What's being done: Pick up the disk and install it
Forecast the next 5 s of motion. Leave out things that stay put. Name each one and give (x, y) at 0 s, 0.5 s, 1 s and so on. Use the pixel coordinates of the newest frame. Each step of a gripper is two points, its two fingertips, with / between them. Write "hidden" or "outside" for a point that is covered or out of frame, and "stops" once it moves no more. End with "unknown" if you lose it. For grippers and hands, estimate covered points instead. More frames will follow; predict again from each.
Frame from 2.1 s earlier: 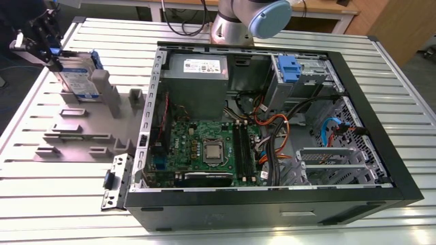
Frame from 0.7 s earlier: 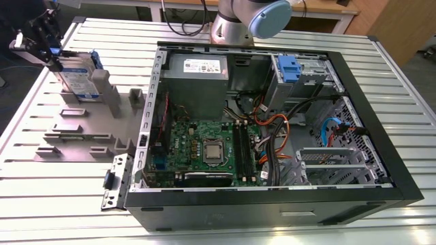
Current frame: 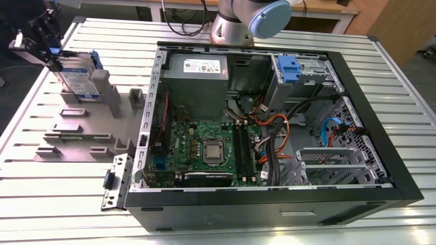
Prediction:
hard disk in blue caddy: (82, 76) (82, 76) (82, 76) (82, 76) (82, 76) (82, 75) (81, 74) (80, 72) (79, 70) (78, 69) (77, 67)
gripper: (62, 62)/(57, 70) (62, 61)/(56, 71) (62, 61)/(56, 70) (62, 62)/(57, 70) (62, 62)/(57, 70) (61, 61)/(56, 69) (61, 60)/(56, 68) (60, 58)/(55, 66) (59, 56)/(53, 64) (57, 54)/(52, 62) (56, 52)/(51, 60)

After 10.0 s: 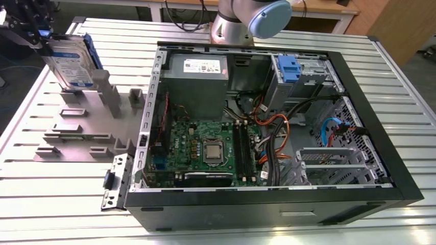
gripper: (53, 46)/(47, 54) (53, 46)/(47, 54) (52, 45)/(47, 53) (52, 44)/(46, 52) (52, 44)/(46, 52) (51, 43)/(45, 51) (50, 41)/(44, 49) (49, 40)/(43, 48) stops

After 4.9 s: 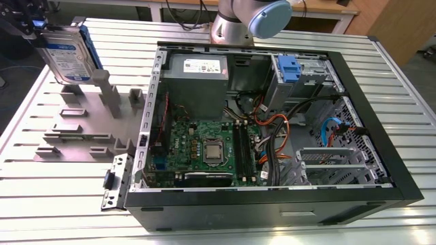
hard disk in blue caddy: (71, 54) (70, 54) (69, 53) (69, 52) (69, 52) (69, 51) (68, 50) (67, 49) stops
gripper: (48, 38)/(42, 46) (47, 37)/(41, 45) (47, 36)/(41, 44) (46, 35)/(40, 43) (46, 35)/(40, 43) (46, 34)/(40, 42) (44, 32)/(38, 40) stops

